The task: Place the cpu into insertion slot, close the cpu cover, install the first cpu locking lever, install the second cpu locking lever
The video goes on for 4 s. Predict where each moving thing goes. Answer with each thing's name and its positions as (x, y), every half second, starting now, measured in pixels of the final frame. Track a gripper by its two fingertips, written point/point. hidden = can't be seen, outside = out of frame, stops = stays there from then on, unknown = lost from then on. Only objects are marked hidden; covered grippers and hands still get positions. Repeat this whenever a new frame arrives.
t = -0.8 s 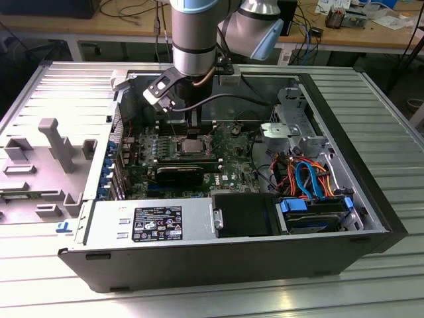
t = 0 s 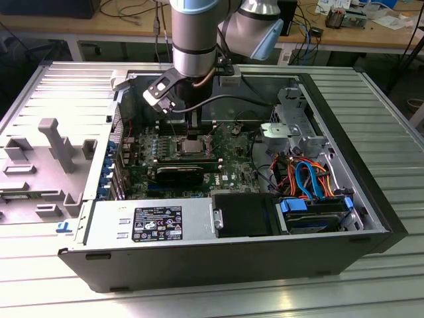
gripper: (192, 138)/(192, 138) (192, 140)/(192, 140) (194, 140)/(194, 140) (195, 140)/(195, 140) (196, 140)/(196, 140) (198, 140)/(198, 140) (200, 140)/(200, 140) (202, 140)/(202, 140) (203, 139)/(203, 139)

